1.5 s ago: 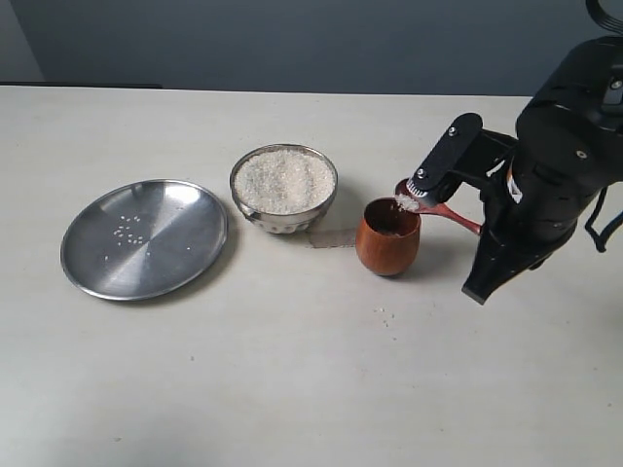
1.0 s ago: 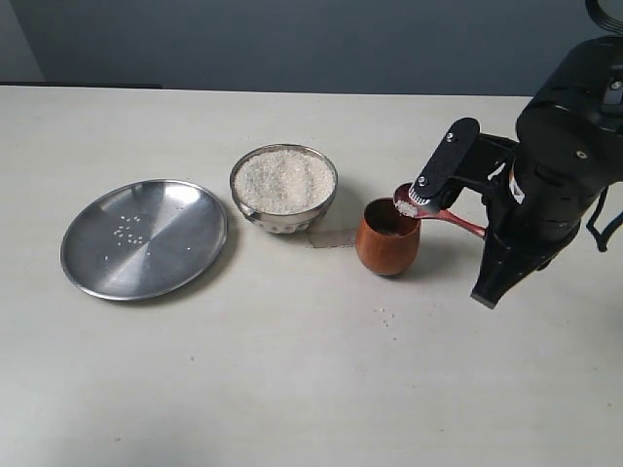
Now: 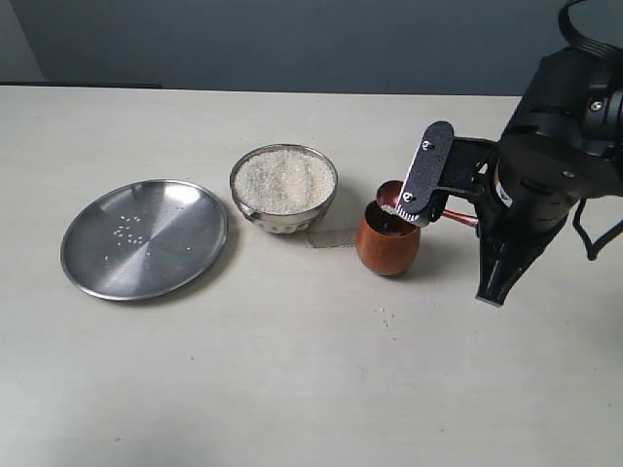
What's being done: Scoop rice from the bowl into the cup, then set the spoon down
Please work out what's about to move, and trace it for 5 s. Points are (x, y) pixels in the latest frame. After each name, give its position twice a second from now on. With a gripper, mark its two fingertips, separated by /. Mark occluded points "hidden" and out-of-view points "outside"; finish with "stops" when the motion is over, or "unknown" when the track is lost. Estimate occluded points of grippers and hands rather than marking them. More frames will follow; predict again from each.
red-brown wooden spoon: (430, 209) (378, 192) (325, 176) (263, 162) (175, 164) (129, 189) (129, 209) (140, 226) (144, 233) stops
robot's right gripper: (502, 244)/(508, 226) (513, 239)/(518, 221) (387, 235)/(400, 225) (300, 223)/(314, 216) (201, 230)/(215, 223) (142, 249)/(157, 244) (155, 263)/(169, 257) (146, 262)/(174, 251) (139, 178)/(140, 177) (291, 97)/(291, 96) (491, 156)/(492, 156)

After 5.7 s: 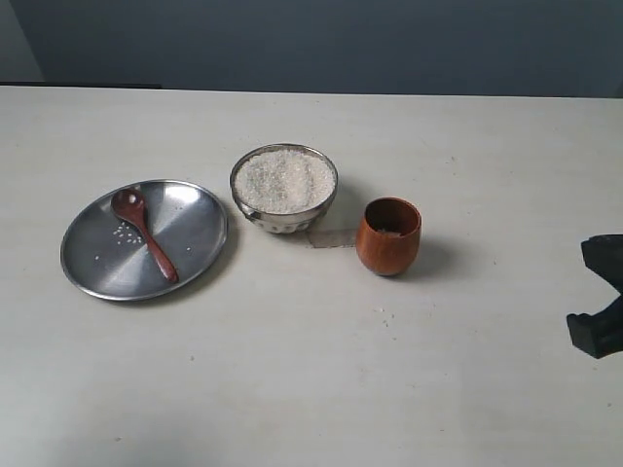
robot's right gripper: (592, 252)/(592, 252) outside outside outside outside outside outside outside outside outside outside

